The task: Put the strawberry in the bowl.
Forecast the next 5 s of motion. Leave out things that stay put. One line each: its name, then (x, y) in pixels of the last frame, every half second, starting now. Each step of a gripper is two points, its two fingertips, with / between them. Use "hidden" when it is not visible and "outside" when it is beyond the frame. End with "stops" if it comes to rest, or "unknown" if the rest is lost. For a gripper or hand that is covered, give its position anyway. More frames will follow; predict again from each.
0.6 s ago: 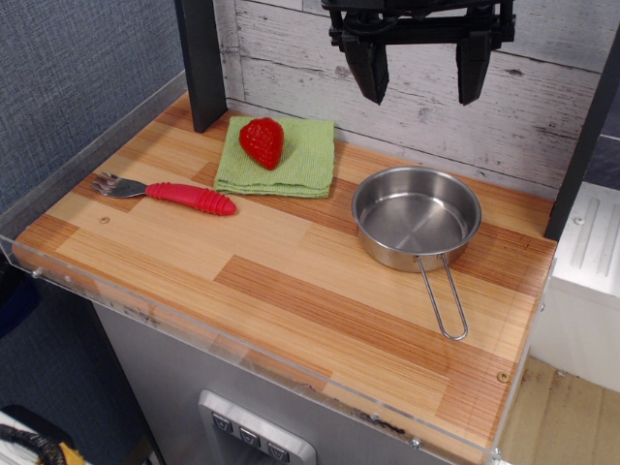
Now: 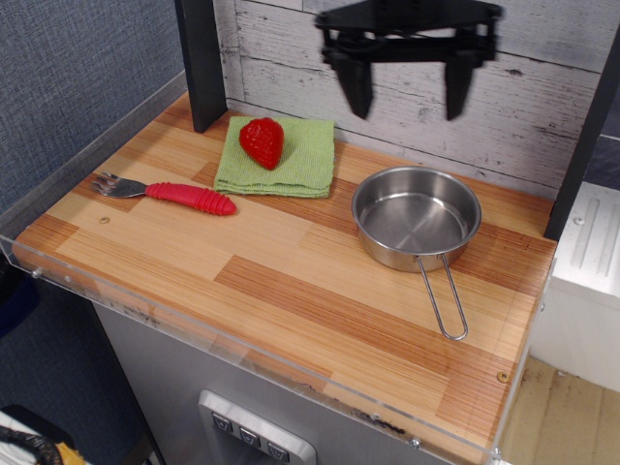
red toy strawberry: (262, 142) (262, 142) (262, 142) (260, 143) (258, 144) (256, 144) (270, 124) (296, 102) (357, 102) (406, 110) (408, 158)
black robot gripper: (363, 117)/(451, 119) (304, 118)/(380, 123) (244, 119)/(309, 126) (222, 125)/(279, 133) (225, 134)/(276, 141) (229, 143)/(273, 149) (242, 124)/(286, 129) (267, 101)/(313, 108) (327, 97)/(374, 111) (376, 103)/(422, 123) (379, 148)/(421, 171)

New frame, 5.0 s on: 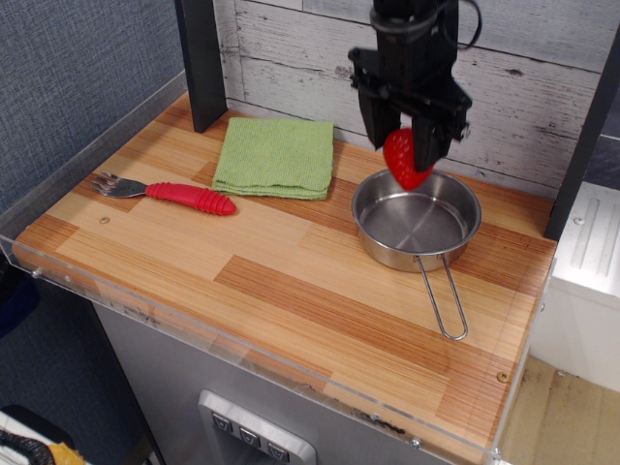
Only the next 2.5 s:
red toy strawberry: (408, 158) (416, 188) (418, 210) (414, 223) (426, 230) (426, 229)
black robot gripper: (379, 148)/(421, 171) (388, 175)/(427, 200) (389, 195)/(429, 220) (381, 203)/(424, 226) (382, 177)/(427, 206) (389, 111)/(435, 142)

